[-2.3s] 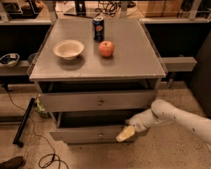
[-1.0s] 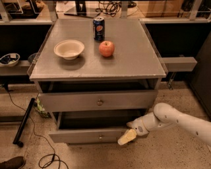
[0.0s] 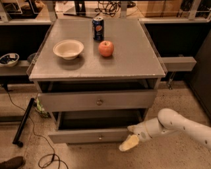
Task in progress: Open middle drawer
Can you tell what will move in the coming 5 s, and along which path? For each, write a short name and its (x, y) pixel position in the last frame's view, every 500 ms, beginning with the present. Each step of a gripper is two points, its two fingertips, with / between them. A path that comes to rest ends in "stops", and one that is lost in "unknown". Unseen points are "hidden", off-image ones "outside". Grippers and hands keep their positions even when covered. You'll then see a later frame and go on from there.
robot gripper: (121, 149)/(129, 128) (121, 150)/(129, 129) (122, 151)/(130, 130) (121, 151)/(130, 129) (119, 147)/(129, 125) (119, 142)/(129, 121) (118, 142)/(128, 121) (116, 144)/(126, 123) (114, 147)/(124, 126) stops

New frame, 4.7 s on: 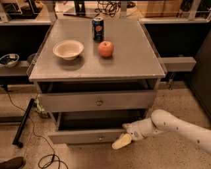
robot gripper: (114, 147)/(123, 126) (114, 147)/(123, 126) (113, 143)/(121, 126) (114, 139)/(118, 131) (114, 138)/(115, 136) (114, 139)/(115, 135) (113, 141)/(116, 134) (113, 144)/(117, 132) (113, 145)/(119, 130) (114, 145)/(121, 126) (115, 145)/(123, 123)

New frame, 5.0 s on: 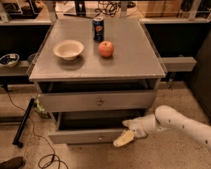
robot gripper: (115, 145)/(123, 123) (114, 144)/(122, 122) (111, 143)/(120, 123) (107, 141)/(115, 124) (104, 143)/(114, 124) (103, 145)/(114, 125) (102, 147)/(114, 126) (102, 145)/(114, 125) (102, 146)/(114, 126) (102, 147)/(114, 128) (104, 142)/(111, 131)

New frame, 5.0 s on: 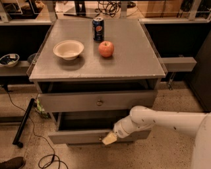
robot gripper: (104, 142)/(111, 131) (106, 138)/(110, 133) (107, 136)/(109, 134) stops

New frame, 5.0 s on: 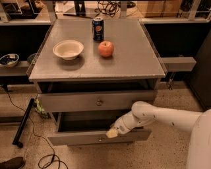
robot gripper: (107, 135)/(109, 132) (105, 138)/(111, 129) (103, 144)/(115, 124) (104, 143)/(115, 123) (104, 144)/(116, 124) (105, 145)/(116, 125) (106, 146)/(117, 125) (106, 146)/(117, 124) (105, 147)/(116, 125) stops

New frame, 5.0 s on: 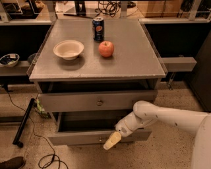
robot gripper: (105, 148)/(116, 126) (106, 144)/(114, 129) (108, 139)/(112, 133) (109, 137)/(111, 133) (109, 136)/(111, 133) (109, 134)/(111, 132) (109, 133)/(110, 130) (109, 132)/(110, 130) (110, 133)/(111, 131) stops

